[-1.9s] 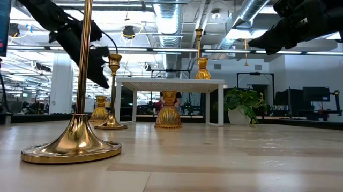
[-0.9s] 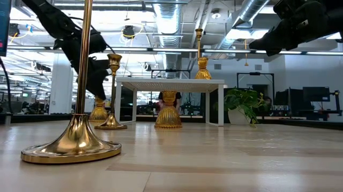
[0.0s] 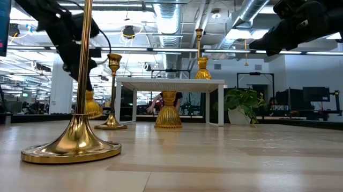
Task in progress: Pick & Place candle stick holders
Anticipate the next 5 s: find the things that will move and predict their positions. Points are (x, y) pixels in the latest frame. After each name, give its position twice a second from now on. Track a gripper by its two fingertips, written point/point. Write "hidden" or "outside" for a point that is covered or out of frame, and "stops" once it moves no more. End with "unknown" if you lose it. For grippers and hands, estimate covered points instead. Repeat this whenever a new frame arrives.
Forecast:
ribbed amber glass candle holder: (91, 105) (98, 84) (112, 67) (137, 62) (152, 64) (152, 65) (153, 66) (153, 66) (147, 67) (143, 68) (143, 68)
robot's left gripper: (90, 89)/(90, 89) (93, 76)/(93, 76) (108, 45)/(108, 45) (141, 50)/(142, 50) (150, 51)/(150, 52) (150, 52)/(150, 52) (151, 52)/(151, 52) (151, 52)/(151, 52) (151, 52)/(151, 52) (159, 38)/(159, 38) (138, 2)/(138, 2)

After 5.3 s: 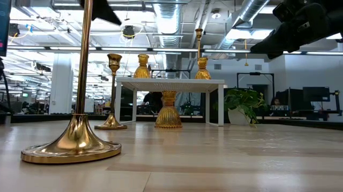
ribbed amber glass candle holder: (143, 68) (143, 68) (143, 68) (143, 68) (145, 69) (149, 70) (151, 70) (160, 70) (170, 70) (173, 70) (175, 69)
robot's left gripper: (120, 25)/(120, 24) (118, 52)/(118, 52) (128, 51)/(128, 51) (139, 64)/(139, 64) (145, 70)/(145, 70) (141, 63)/(141, 63) (141, 74)/(141, 74) (153, 74)/(153, 74) (164, 75)/(164, 75) (166, 75)/(166, 75) (158, 76)/(158, 76)

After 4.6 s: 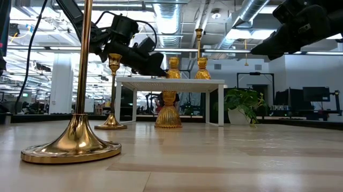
robot's left gripper: (166, 75)/(166, 75) (158, 70)/(158, 70) (170, 63)/(170, 63) (183, 63)/(183, 63) (180, 69)/(180, 69) (176, 69)/(176, 69) (173, 68)/(173, 68) (171, 68)/(171, 68) (177, 64)/(177, 64) (182, 60)/(183, 60) (176, 47)/(176, 47)

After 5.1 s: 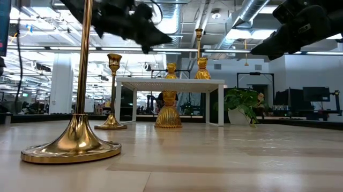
slender brass candlestick: (112, 92) (112, 92) (112, 92) (112, 92) (112, 92) (112, 92) (112, 91) (118, 74) (130, 44) (137, 29) (139, 41)
robot's left gripper: (171, 41)/(171, 41) (123, 29)/(123, 29) (106, 62)/(106, 62) (92, 85)/(92, 85) (98, 102)/(96, 100) (112, 105)/(109, 101) (115, 108)/(113, 105) (113, 99)/(113, 99) (130, 47)/(130, 47) (143, 36)/(143, 35) (138, 57)/(139, 57)

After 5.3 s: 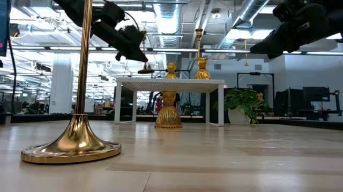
slender brass candlestick: (145, 52) (146, 61) (146, 62) (148, 64) stops
robot's left gripper: (147, 61)/(147, 61) (148, 71)/(148, 70) (147, 71)/(148, 71) (149, 78)/(149, 78) (147, 79)/(149, 78) (146, 68)/(148, 67) (137, 48)/(138, 47) (146, 18)/(145, 14) (154, 37)/(152, 34) (159, 72)/(158, 71) (161, 75)/(160, 75)

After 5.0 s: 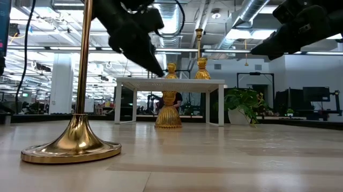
ribbed amber glass candle holder: (168, 109) (168, 109) (168, 109) (168, 109) (169, 109) (170, 109) (167, 99) (159, 72) (150, 47) (143, 43) (137, 59)
robot's left gripper: (161, 75)/(160, 75) (146, 49)/(143, 48) (157, 84)/(156, 86) (166, 86)/(165, 88) (169, 87)/(168, 88) (170, 96)/(169, 97) (165, 94)/(165, 94) (154, 56)/(154, 56) (144, 24)/(144, 24) (141, 23)/(141, 23) (138, 47)/(138, 47)

